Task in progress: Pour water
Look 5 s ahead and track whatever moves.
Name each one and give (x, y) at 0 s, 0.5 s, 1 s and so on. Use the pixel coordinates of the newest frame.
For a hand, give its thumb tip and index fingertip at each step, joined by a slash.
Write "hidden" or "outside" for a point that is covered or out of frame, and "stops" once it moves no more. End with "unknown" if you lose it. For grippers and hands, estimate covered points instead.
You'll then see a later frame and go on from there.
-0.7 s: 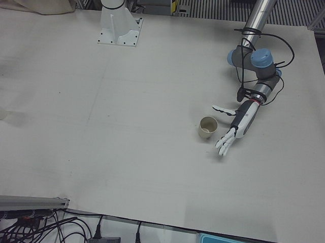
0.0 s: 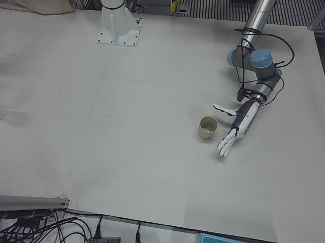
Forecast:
small beige cup: (208, 127) (208, 127) (207, 127) (206, 127) (204, 127) (203, 127) (202, 127) (203, 128) (204, 128) (205, 128) (190, 125)
right robot hand: (213, 105)/(218, 149) (207, 108)/(210, 151) (202, 110)/(203, 151) (200, 110)/(197, 149) (197, 111)/(192, 146) (195, 113)/(192, 139) (194, 114)/(192, 132) (197, 116)/(193, 132) (200, 118)/(194, 132) (201, 117)/(195, 131) (187, 114)/(179, 128)

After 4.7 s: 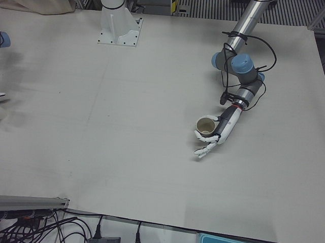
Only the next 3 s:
small beige cup: (206, 128) (181, 123) (157, 119) (133, 115) (113, 108) (94, 101) (80, 96)
large white paper cup: (1, 113) hidden hidden hidden hidden hidden (14, 69)
right robot hand: (202, 117)/(195, 131) (178, 113)/(170, 126) (155, 109)/(145, 122) (132, 105)/(121, 117) (114, 97)/(100, 109) (95, 90)/(79, 102) (82, 85)/(64, 96)
left robot hand: (5, 94)/(0, 121) outside outside outside outside outside (30, 74)/(21, 82)

